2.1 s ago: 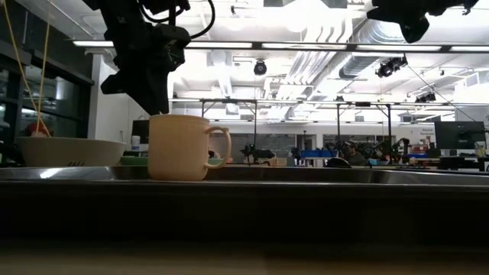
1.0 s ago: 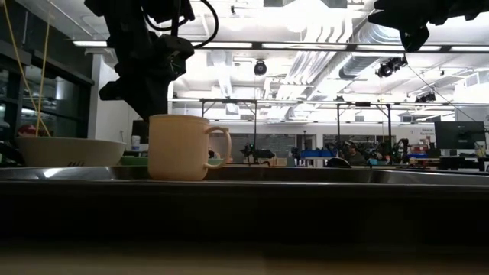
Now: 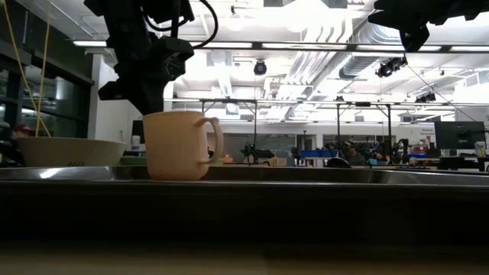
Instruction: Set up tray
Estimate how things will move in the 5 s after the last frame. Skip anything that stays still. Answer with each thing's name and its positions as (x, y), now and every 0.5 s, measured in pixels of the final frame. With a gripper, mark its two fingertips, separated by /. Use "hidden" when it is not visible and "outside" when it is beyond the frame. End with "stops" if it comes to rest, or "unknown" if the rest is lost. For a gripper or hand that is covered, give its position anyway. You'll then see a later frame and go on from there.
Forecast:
peach plastic mug: (179, 146) (162, 137) (147, 144) (146, 147) stops
robot's left gripper: (161, 127)/(164, 126) (150, 113)/(152, 112) (135, 121)/(138, 120) (134, 125)/(136, 125) (134, 125)/(137, 125) (134, 125)/(137, 125) (134, 125)/(137, 125) (130, 126)/(140, 124) (131, 122)/(143, 120) (135, 103)/(148, 98) (127, 90)/(139, 85)

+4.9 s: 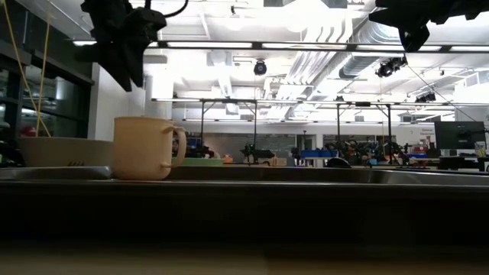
robot's left gripper: (131, 92)/(142, 86) (125, 89)/(137, 84) (132, 88)/(142, 82) (159, 88)/(169, 82) (155, 94)/(165, 91) (159, 114)/(169, 111) (156, 123)/(166, 121) (163, 135)/(173, 131) (158, 142)/(168, 139) (145, 152)/(155, 150) (134, 153)/(145, 153)
robot's right gripper: (374, 6)/(370, 15) (376, 18)/(372, 27) (376, 30)/(372, 39) (384, 37)/(378, 47) (381, 46)/(377, 54) (378, 49)/(375, 56) (380, 47)/(376, 55) (379, 48)/(375, 56) (376, 51)/(373, 59) (375, 55)/(373, 62) (376, 59)/(374, 66)

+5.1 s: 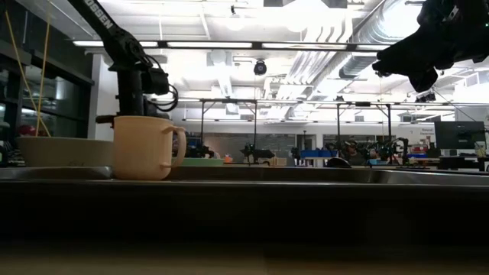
green plate: (171, 163) (171, 163) (171, 163) (171, 163) (173, 163) (178, 163) (183, 160) (188, 152) (192, 143) (202, 127) (215, 109)
robot's left gripper: (131, 153)/(142, 153) (126, 153)/(137, 154) (124, 162)/(135, 163) (129, 167)/(140, 168) (131, 167)/(136, 167) (137, 166)/(140, 166) (148, 165)/(149, 165) (160, 141)/(161, 141) (159, 131)/(160, 131) (172, 116)/(172, 116) (184, 110)/(184, 109)

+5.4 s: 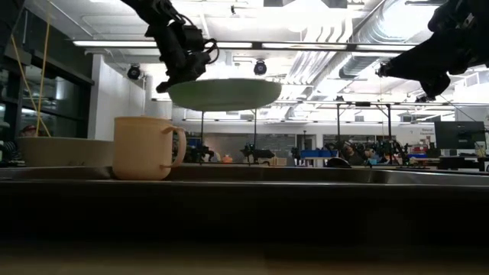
green plate: (225, 94) (230, 75) (235, 56) (240, 39) (248, 24) (254, 12) (260, 6) (274, 10) (287, 24) (266, 56) (238, 92)
robot's left gripper: (196, 105)/(197, 104) (210, 96)/(210, 96) (212, 91)/(212, 90) (216, 84)/(216, 83) (225, 75)/(225, 74) (224, 70)/(225, 69) (223, 66)/(224, 65) (242, 69)/(243, 68) (235, 82)/(236, 82) (229, 105)/(229, 104) (219, 110)/(220, 109)

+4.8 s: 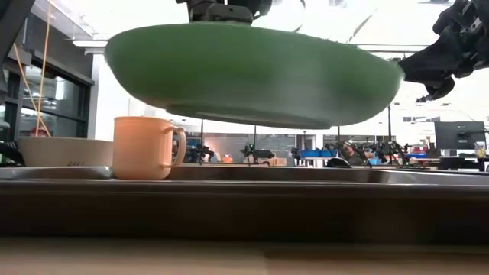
green plate: (254, 76) (214, 115) (211, 135) (200, 151) (208, 152) (211, 152) (211, 157) (207, 158) (205, 158) stops
robot's left gripper: (225, 108)/(226, 107) (216, 116)/(217, 115) (217, 124)/(217, 124) (212, 137)/(212, 137) (218, 136)/(218, 136) (218, 136)/(218, 136) (220, 150)/(220, 150) (217, 153)/(217, 153) stops
robot's right gripper: (396, 69)/(393, 75) (396, 67)/(393, 73) (395, 64)/(392, 71) (395, 60)/(392, 68) stops

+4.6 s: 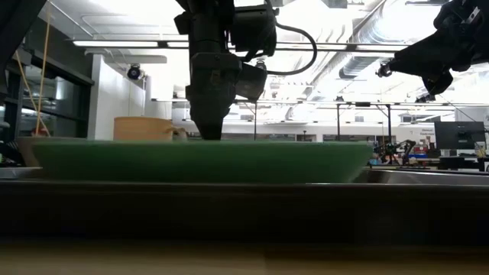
robot's left gripper: (217, 154)/(218, 152) (218, 154)/(219, 152) (236, 138)/(237, 135) (234, 93)/(234, 90) (212, 60)/(212, 58) (204, 29)/(204, 25) (200, 18)/(199, 14) (200, 15)/(196, 10) (200, 15)/(196, 11) (186, 13)/(183, 10) (132, 48)/(128, 45)

